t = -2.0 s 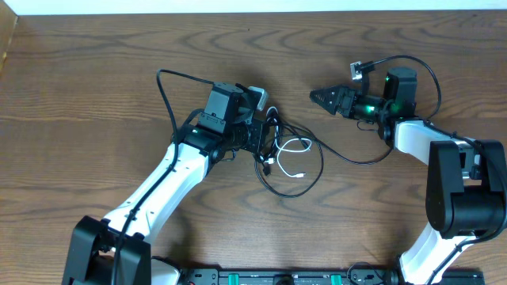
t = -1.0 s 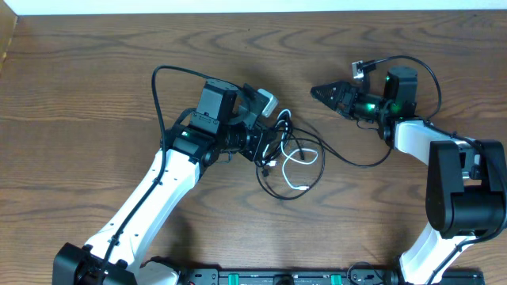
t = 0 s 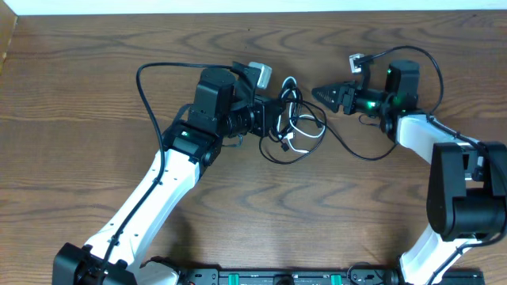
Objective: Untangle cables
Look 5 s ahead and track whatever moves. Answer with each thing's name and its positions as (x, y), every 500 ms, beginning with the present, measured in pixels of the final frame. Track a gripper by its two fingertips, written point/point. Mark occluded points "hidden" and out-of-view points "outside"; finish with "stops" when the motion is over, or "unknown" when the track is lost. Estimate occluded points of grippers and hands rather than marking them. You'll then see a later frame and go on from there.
black cable: (301, 127) (297, 123) (292, 122) (289, 120) (287, 119) (298, 111) (299, 112) (299, 113) (315, 121) (321, 120) (307, 118)
white cable: (297, 119) (295, 116) (288, 115) (284, 114) (281, 113) (296, 103) (298, 104) (297, 106) (308, 113) (313, 113) (307, 112)
robot's left gripper: (284, 104)/(285, 104) (283, 101)/(284, 101) (289, 102)/(290, 102) (293, 106)/(295, 107) (269, 88)/(271, 88) (294, 90)/(295, 90) (300, 96)/(301, 97) (301, 96)/(302, 96) (306, 103)/(307, 103) (261, 80)/(262, 80) (232, 101)/(233, 100)
robot's right gripper: (314, 92)/(325, 90) (305, 102)/(322, 95) (301, 110)/(315, 108) (333, 106)/(343, 107) (324, 105)/(336, 107) (303, 114)/(317, 120) (295, 107)/(307, 115) (289, 110)/(301, 119) (305, 118)/(317, 124) (338, 124)/(351, 129) (342, 114)/(356, 118)

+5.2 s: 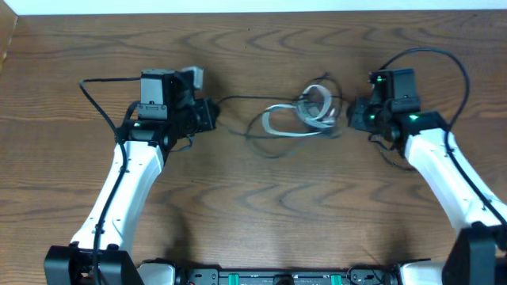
black cable: (299, 119) (265, 124) (266, 125) (268, 126) (271, 129) (280, 135) (288, 142) (293, 144) stops
white cable: (304, 113) (257, 119) (258, 120) (256, 120) (268, 119) (299, 116) (330, 114) (327, 120) (325, 125) (331, 124) (333, 126)
robot's left gripper: (216, 109)/(217, 109) (213, 117)/(215, 117) (235, 123)/(236, 123) (230, 121)/(231, 121) (230, 122)/(231, 122) (229, 125)/(230, 125) (210, 146)/(211, 145) (220, 137)/(221, 137) (238, 140)/(240, 140) stops
robot's right gripper: (350, 111)/(360, 113) (319, 112)/(332, 111) (257, 136)/(271, 123) (247, 123)/(262, 111) (258, 119)/(258, 119) (363, 83)/(363, 83) (410, 93)/(410, 93) (398, 99)/(408, 102) (308, 130)/(326, 120) (291, 147)/(306, 133) (287, 156)/(295, 146)

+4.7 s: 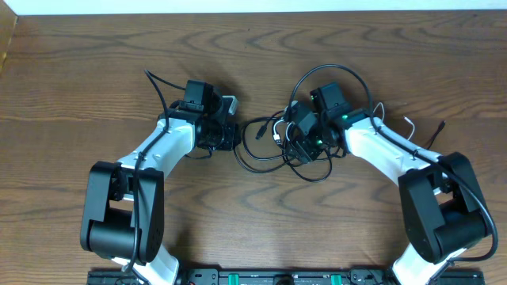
white cable: (331, 124) (334, 126) (336, 128) (336, 129) (336, 130) (334, 134) (323, 137) (318, 134) (323, 128) (325, 122) (321, 117)
robot's right gripper: (288, 152)/(301, 138) (291, 152)/(292, 152) (286, 142)/(294, 135) (286, 151)/(298, 145) (291, 157)/(294, 155) (291, 147)/(291, 147) (308, 118)/(308, 118) (356, 87)/(363, 85) (294, 144)/(309, 135) (284, 170)/(292, 166) (276, 161)/(276, 161)

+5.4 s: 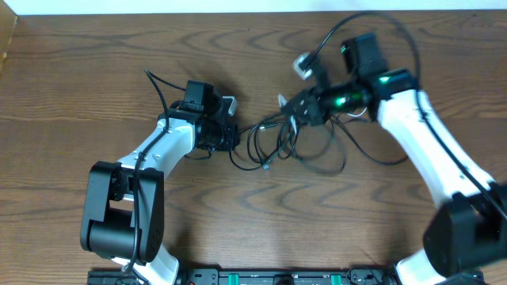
black cable: (292, 142) (281, 139) (273, 136) (273, 136) (273, 136) (278, 153) (283, 169) (287, 167) (289, 153) (292, 153) (295, 157)
white cable: (318, 113) (302, 109) (288, 106) (288, 106) (290, 106) (294, 121) (298, 136) (300, 133) (301, 117) (300, 120) (299, 127)
robot's left gripper: (237, 141)/(239, 141) (197, 149)/(198, 149) (201, 148)/(203, 147) (208, 150)/(212, 148) (207, 150)/(214, 148) (194, 155)/(227, 143) stops
robot's right gripper: (285, 106)/(285, 106) (345, 68)/(345, 68) (320, 98)/(337, 96) (282, 133)/(301, 125) (282, 135)/(290, 131) (281, 141)/(281, 141) (289, 142)/(289, 142) (278, 149)/(278, 149) (292, 106)/(292, 106) (265, 134)/(265, 134) (279, 143)/(279, 143)

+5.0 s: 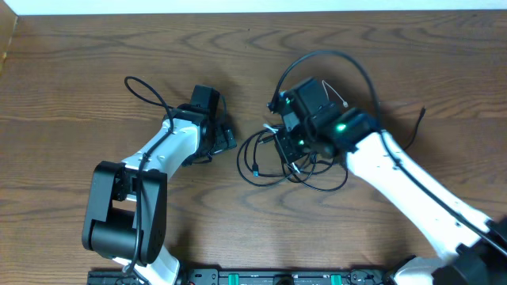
black cable: (295, 157) (292, 162) (291, 162) (290, 162) (292, 182) (292, 186) (294, 175) (296, 147) (299, 150) stops
white cable: (299, 127) (293, 135) (296, 142) (299, 150) (297, 162) (302, 164) (297, 136) (307, 120) (313, 120) (316, 114) (302, 106)
robot's right gripper: (279, 143)/(279, 143) (280, 140)/(280, 140) (277, 165)/(277, 165) (296, 169)/(296, 169) (285, 190)/(285, 190) (314, 182)/(314, 182) (294, 108)/(294, 108) (312, 147)/(312, 147) (325, 156)/(325, 156) (344, 135)/(344, 135) (316, 95)/(316, 95)

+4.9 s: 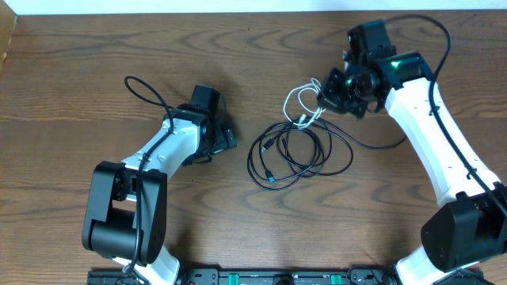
white cable: (304, 104) (294, 115) (360, 105) (393, 131) (359, 146) (360, 149) (360, 148) (360, 146) (351, 127) (346, 120) (346, 120)
robot's right gripper: (320, 103)/(320, 103) (299, 110)/(299, 110) (415, 77)/(415, 77) outside (379, 112)/(389, 116) (359, 116)/(374, 128) (347, 117)/(357, 129) (352, 121)/(356, 127) (334, 96)/(334, 96) (354, 60)/(364, 65) (325, 118)/(341, 122)

